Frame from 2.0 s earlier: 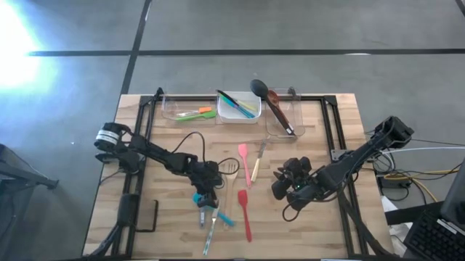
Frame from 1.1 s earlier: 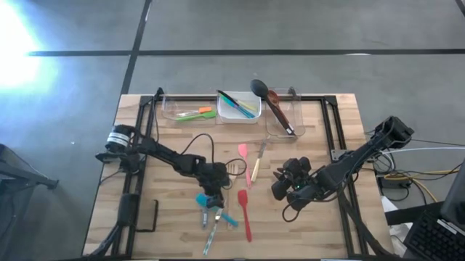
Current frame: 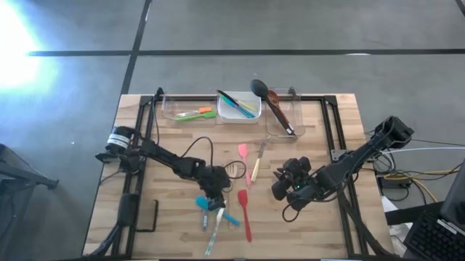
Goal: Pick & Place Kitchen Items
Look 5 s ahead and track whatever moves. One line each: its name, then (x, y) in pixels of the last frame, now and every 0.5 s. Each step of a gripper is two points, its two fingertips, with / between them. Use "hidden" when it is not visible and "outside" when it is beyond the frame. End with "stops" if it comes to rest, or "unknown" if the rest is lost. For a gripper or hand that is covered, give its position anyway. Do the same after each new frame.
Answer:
knife with patterned handle: (216, 228) (208, 225) (206, 225) (219, 189) (233, 153) (237, 113) (235, 91) (234, 92) (234, 100) (235, 105) (236, 106)
robot's left gripper: (224, 206)/(225, 209) (225, 210)/(225, 211) (225, 213)/(225, 213) (229, 195)/(229, 195) (236, 146)/(236, 146) (228, 91)/(228, 91) (224, 74)/(224, 74) (222, 76)/(222, 76) (222, 84)/(222, 84) stops
robot's right gripper: (274, 172)/(277, 170) (274, 173)/(277, 170) (275, 172)/(277, 170) (275, 173)/(277, 170) (271, 171)/(273, 169) (269, 164)/(272, 161) (270, 155)/(272, 153) stops

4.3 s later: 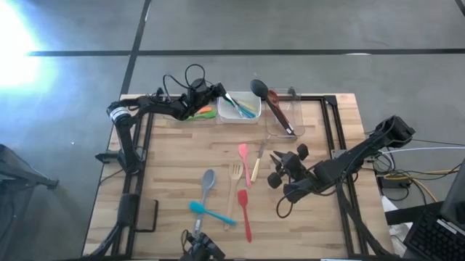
robot's left gripper: (222, 85)/(222, 85) (221, 85)/(224, 84) (222, 86)/(228, 84) (218, 86)/(225, 86) (216, 96)/(222, 101) (209, 149)/(211, 159) (206, 193)/(204, 205) (205, 207)/(202, 219) (210, 207)/(206, 218) (210, 208)/(207, 219) (207, 209)/(206, 211)

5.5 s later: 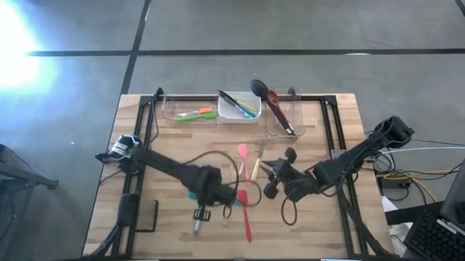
teal silicone spatula: (214, 199) (216, 175) (220, 165) (220, 166) (219, 167) (223, 164) (231, 162) (238, 160) (244, 159) (251, 158) (250, 158)
robot's left gripper: (210, 197)/(210, 199) (213, 176)/(213, 178) (217, 169)/(217, 170) (216, 170)/(217, 171) (216, 171)/(216, 172) (217, 169)/(218, 171) (218, 158)/(217, 163) (212, 130)/(210, 138) (223, 131)/(221, 140) (230, 134)/(228, 143) (245, 144)/(241, 153)
robot's right gripper: (260, 165)/(262, 162) (253, 174)/(254, 170) (244, 179)/(246, 172) (238, 176)/(239, 167) (235, 166)/(236, 158) (238, 164)/(239, 163) (245, 163)/(245, 163) (254, 166)/(255, 165) (246, 162)/(246, 161) (245, 164)/(245, 163) (244, 166)/(244, 165)

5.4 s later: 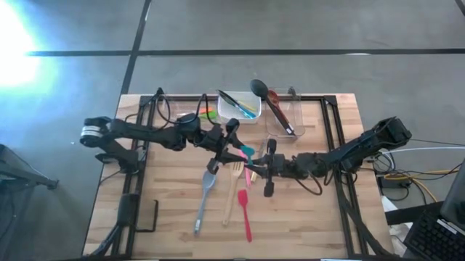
teal silicone spatula: (249, 158) (248, 157) (246, 156) (242, 151) (221, 127) (202, 104) (195, 100) (193, 101) (193, 104) (193, 108) (193, 109)
robot's left gripper: (251, 150)/(247, 159) (255, 149)/(251, 157) (255, 154)/(254, 155) (252, 154)/(252, 155) (231, 118)/(231, 119) (209, 99)/(209, 100) (204, 95)/(204, 96) (200, 95)/(200, 96) (200, 103)/(200, 104) (200, 107)/(201, 108) (195, 105)/(197, 110)
robot's right gripper: (244, 165)/(244, 164) (244, 162)/(244, 161) (243, 162)/(244, 162) (252, 168)/(253, 160) (263, 160)/(266, 153) stops

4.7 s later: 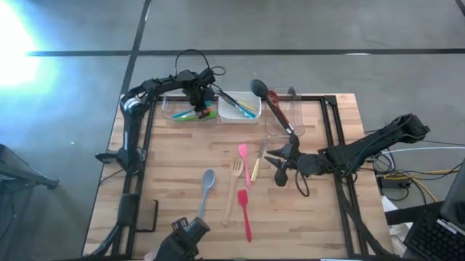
grey serving spoon: (204, 199) (204, 199) (204, 199) (204, 199) (204, 199) (204, 199) (204, 199) (204, 199) (204, 198) (205, 192) (210, 176)
robot's left gripper: (199, 106)/(201, 110) (194, 102)/(196, 108) (190, 94)/(194, 99) (195, 102)/(199, 108) (194, 130)/(199, 136) (199, 166)/(204, 171) (198, 183)/(203, 188) (203, 188)/(208, 192) (204, 194)/(208, 198) (202, 189)/(206, 193) (206, 187)/(207, 188)

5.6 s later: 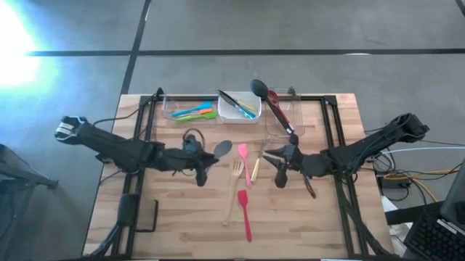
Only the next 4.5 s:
grey serving spoon: (216, 157) (225, 151) (228, 150) (228, 151) (227, 154) (226, 154) (227, 155) (237, 149) (254, 138) (273, 91)
robot's left gripper: (218, 156)/(219, 158) (230, 146)/(231, 148) (233, 146)/(233, 149) (233, 151)/(233, 153) (232, 152)/(232, 155) (232, 154)/(231, 157) (232, 154)/(231, 157) (232, 153)/(231, 159) (226, 142)/(226, 156) (222, 148)/(223, 162)
robot's right gripper: (263, 156)/(265, 152) (249, 158)/(250, 154) (231, 166)/(235, 155) (220, 164)/(224, 154) (225, 164)/(229, 154) (220, 163)/(224, 154) (219, 159)/(220, 156) (220, 158)/(221, 156) (246, 137)/(247, 136) (275, 100)/(275, 99)

